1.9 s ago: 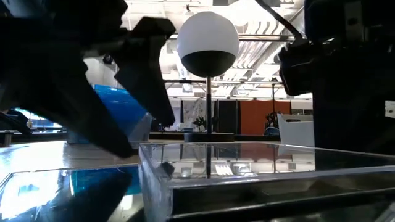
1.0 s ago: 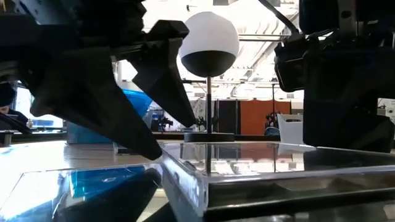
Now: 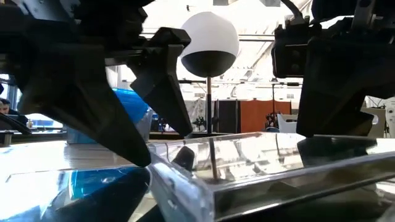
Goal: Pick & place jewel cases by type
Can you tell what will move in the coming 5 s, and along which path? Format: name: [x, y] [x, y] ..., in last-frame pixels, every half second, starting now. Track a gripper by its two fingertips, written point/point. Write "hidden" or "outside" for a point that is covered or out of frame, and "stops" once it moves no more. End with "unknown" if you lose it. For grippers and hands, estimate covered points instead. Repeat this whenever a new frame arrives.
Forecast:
black jewel case with clear lid: [281, 162] [272, 128] [276, 114] [262, 78] [262, 61] [308, 67] [332, 87] [336, 107] [327, 117] hidden hidden
robot's left gripper: [202, 121]/[177, 144] [203, 113]/[183, 140] [206, 98]/[196, 122] [206, 50]/[196, 68] outside outside outside outside outside outside [62, 16]/[64, 11]
robot's right gripper: [297, 126]/[296, 147] [271, 84]/[271, 112] [270, 89]/[270, 105] [263, 61]/[262, 69] [256, 39]/[255, 42] [307, 61]/[307, 61] [337, 88]/[337, 88] [339, 104]/[342, 104] [341, 83]/[343, 83] [287, 46]/[288, 53] [280, 58]/[279, 71]

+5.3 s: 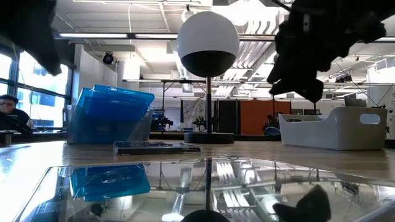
black jewel case with clear lid: [154, 148] [154, 148] [154, 148] [158, 148] [176, 147] [183, 148] [186, 149] [189, 149] [193, 150] [185, 135] [203, 123]
robot's left gripper: [68, 67]/[71, 71] [80, 105]/[80, 115] [109, 127]/[92, 144] [139, 126]/[124, 143] [158, 128]/[143, 145] [171, 133]/[155, 151] [183, 125]/[168, 144] [182, 125]/[168, 144] [188, 118]/[172, 139] [199, 113]/[180, 134] [203, 98]/[180, 118]
robot's right gripper: [267, 81]/[269, 91] [222, 113]/[226, 119] [203, 139]/[209, 145] [196, 131]/[202, 138] [204, 139]/[211, 145] [208, 140]/[215, 147] [203, 146]/[212, 157] [194, 117]/[201, 131] [216, 127]/[222, 143] [214, 108]/[220, 129] [242, 74]/[245, 104]

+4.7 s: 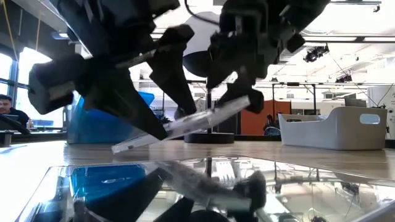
black jewel case with clear lid: [184, 125] [216, 122] [227, 137] [238, 152] [239, 152] [232, 152] [219, 150] [207, 148] [197, 155] [184, 154] [178, 154]
robot's left gripper: [206, 101]/[187, 122] [200, 100]/[176, 121] [200, 115]/[171, 136] [197, 117]/[166, 139] [199, 113]/[172, 136] [195, 120]/[169, 143] [192, 126]/[164, 147] [199, 103]/[164, 128] [179, 143]/[120, 175] [186, 135]/[124, 168] [187, 133]/[127, 165]
robot's right gripper: [210, 83]/[214, 106] [265, 82]/[266, 112] [291, 97]/[289, 122] [317, 106]/[313, 131] [315, 131]/[318, 155] [298, 153]/[308, 177] [258, 146]/[269, 167] [251, 142]/[264, 163] [267, 138]/[278, 163] [250, 132]/[259, 154] [246, 125]/[252, 144]

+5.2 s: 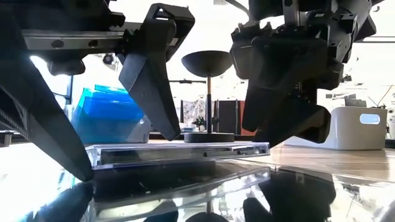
black jewel case with clear lid: [176, 154] [172, 143] [170, 152] [163, 153] [144, 153] [141, 154] [141, 154] [141, 153] [143, 151] [152, 131] [155, 117]
robot's left gripper: [190, 124]/[133, 156] [196, 71]/[142, 84] [183, 118]/[134, 144] [183, 131]/[134, 153] [183, 132]/[129, 154] [195, 75]/[153, 83] [137, 85]/[88, 85] [124, 127]/[86, 150] [155, 134]/[125, 158] [180, 123]/[159, 148] [181, 115]/[165, 138]
robot's right gripper: [248, 124]/[254, 144] [258, 133]/[262, 151] [258, 140]/[262, 155] [254, 149]/[260, 160] [240, 145]/[246, 156] [254, 144]/[256, 157] [251, 114]/[252, 128] [217, 128]/[221, 142] [199, 133]/[205, 152] [204, 135]/[209, 155] [208, 137]/[210, 156]

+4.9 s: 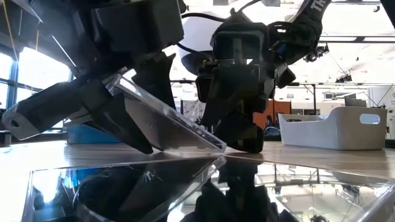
black jewel case with clear lid: [154, 120] [157, 110] [170, 85] [244, 69] [279, 65] [311, 73] [320, 94] [319, 106] [315, 112] [312, 115] [310, 116]
robot's left gripper: [183, 114]/[165, 139] [177, 118]/[173, 125] [198, 90]/[198, 90] [256, 63]/[256, 63] [289, 49]/[289, 49] [320, 57]/[320, 59] [315, 83]/[319, 93] [326, 82]/[332, 92] [318, 90]/[322, 101] [307, 95]/[309, 107] [288, 94]/[288, 107]
robot's right gripper: [209, 135]/[212, 155] [202, 130]/[204, 149] [232, 33]/[230, 53] outside/[316, 4] [393, 16]/[385, 23] outside outside outside [378, 44]/[368, 43] [356, 82]/[351, 77] [344, 85]/[341, 80]

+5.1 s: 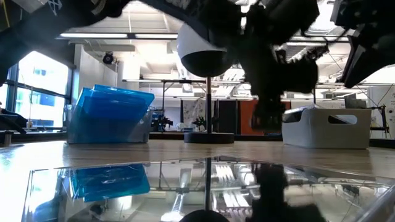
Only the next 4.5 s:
black jewel case with clear lid: [310, 117] [310, 117] [310, 117] [311, 117] [318, 122] [328, 125] [328, 126] [328, 126] hidden hidden
white plastic bin: [327, 128] [327, 128] [327, 128] [327, 128] [329, 128] [337, 128] stops
robot's left gripper: [279, 90]/[278, 104] [195, 66]/[195, 70] [153, 22]/[156, 27] [110, 58]/[114, 62] [105, 62]/[108, 65] [103, 63]/[107, 66] [105, 63]/[110, 65] [107, 63]/[112, 65] [107, 63]/[112, 65] [125, 41]/[124, 34]
robot's right gripper: [346, 85]/[343, 80] [335, 75]/[332, 71] [305, 49]/[305, 49] [261, 77]/[261, 77] [283, 118]/[283, 118] [302, 106]/[302, 106] [300, 88]/[300, 88] [304, 115]/[304, 115] [315, 122]/[315, 122] [296, 83]/[296, 83]

